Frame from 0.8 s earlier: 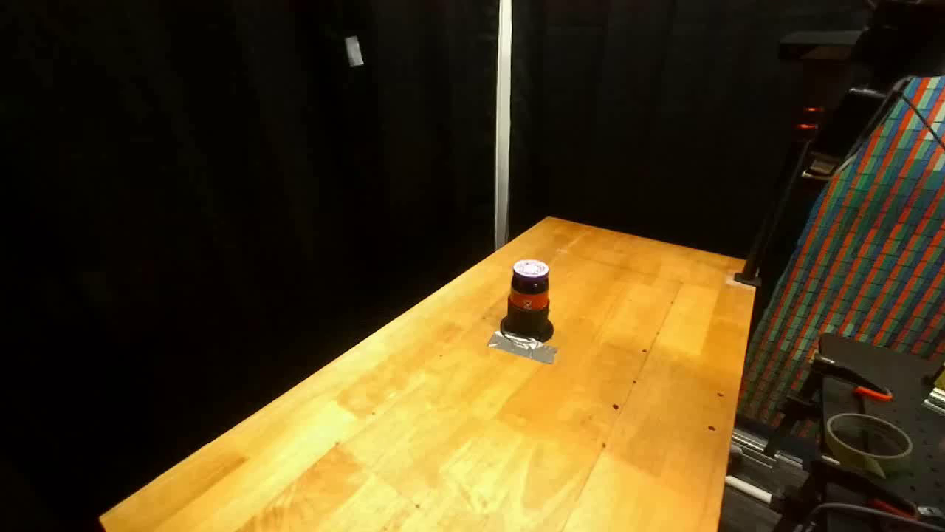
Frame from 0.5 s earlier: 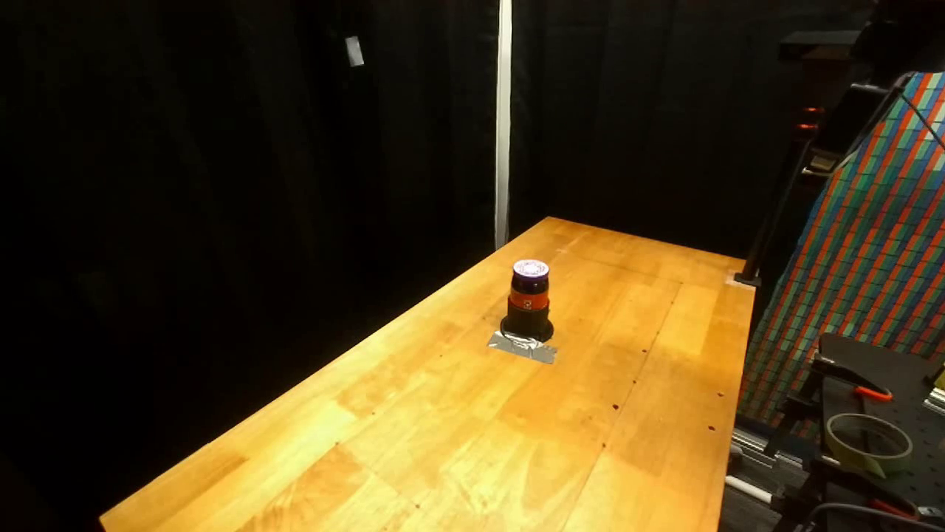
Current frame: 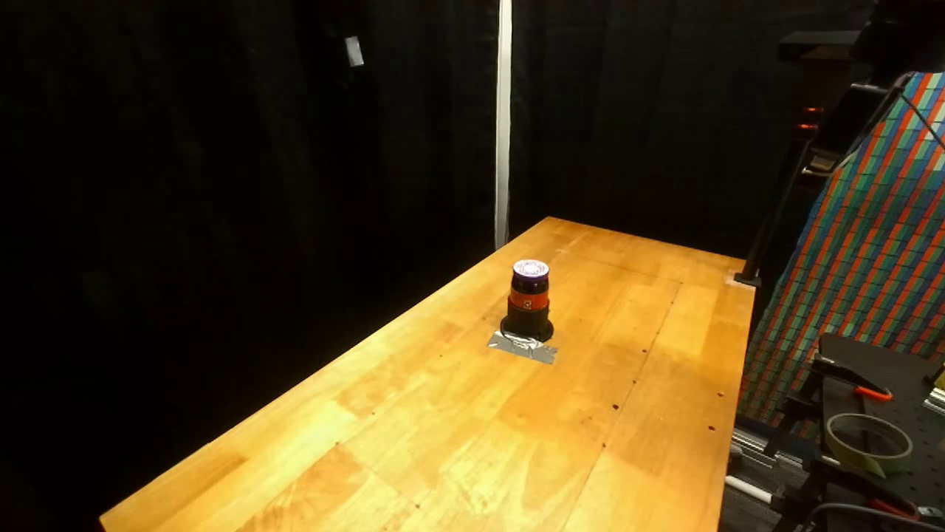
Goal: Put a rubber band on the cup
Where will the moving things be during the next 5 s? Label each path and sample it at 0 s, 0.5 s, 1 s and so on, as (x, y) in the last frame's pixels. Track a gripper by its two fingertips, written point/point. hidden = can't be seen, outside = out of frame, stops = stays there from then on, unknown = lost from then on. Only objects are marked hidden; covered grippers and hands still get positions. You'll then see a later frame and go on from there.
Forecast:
thin rubber band: (815, 173) (785, 160) (696, 181) (604, 203) (520, 228) (504, 251) (511, 260) (517, 267) (524, 273) (535, 278) (540, 280)
gripper: (829, 161)/(805, 184) (805, 155)/(781, 176) (689, 150)/(661, 165) (589, 181)/(558, 199) (535, 221)/(503, 241) (519, 247)/(487, 266) (528, 254)/(498, 275) (536, 263)/(506, 284) (541, 268)/(510, 288) (553, 274)/(521, 291) (560, 280)/(527, 295)

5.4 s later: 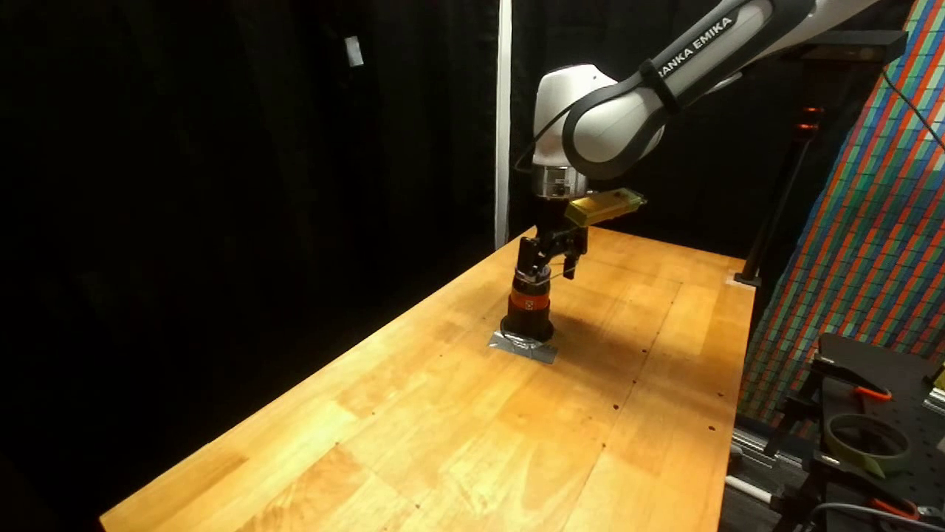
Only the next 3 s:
gripper: (567, 278)/(535, 292) (568, 291)/(549, 300) (554, 297)/(552, 298) (559, 279)/(556, 279) (562, 282)/(560, 282) (563, 282)/(560, 282) (571, 274)/(567, 274)

